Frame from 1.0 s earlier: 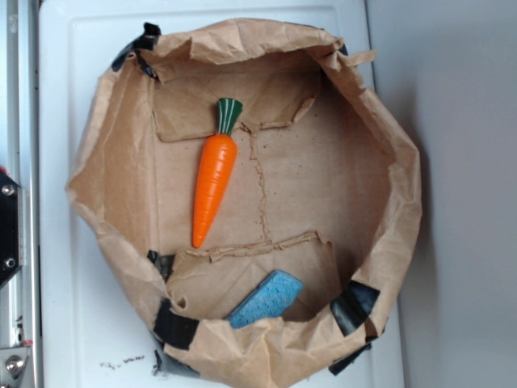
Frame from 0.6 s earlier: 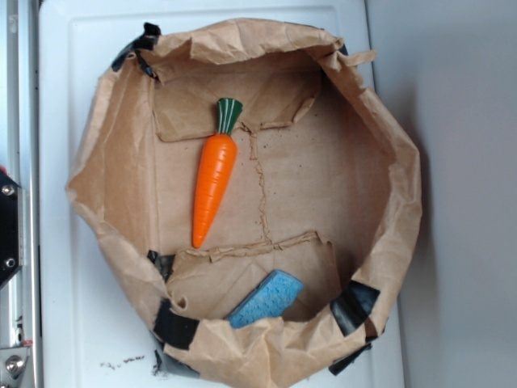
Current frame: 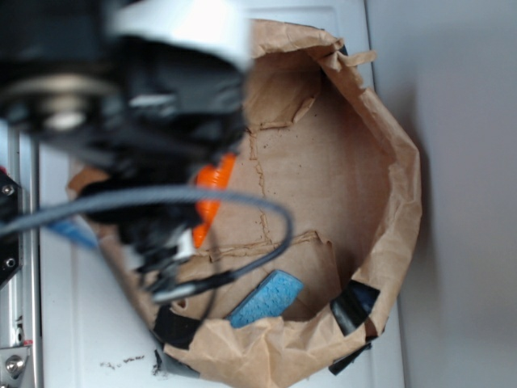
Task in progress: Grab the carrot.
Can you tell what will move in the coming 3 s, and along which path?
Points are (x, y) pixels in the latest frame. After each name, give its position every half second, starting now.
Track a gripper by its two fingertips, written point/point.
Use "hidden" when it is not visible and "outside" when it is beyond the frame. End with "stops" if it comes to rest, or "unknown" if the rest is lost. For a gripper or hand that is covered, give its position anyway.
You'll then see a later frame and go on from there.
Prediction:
black robot gripper: (136, 184)/(194, 184) (175, 175)/(228, 144) (183, 173)/(235, 136) (194, 168)/(242, 131) (220, 166)/(266, 135) (202, 153)/(248, 130) (200, 149)/(237, 133)

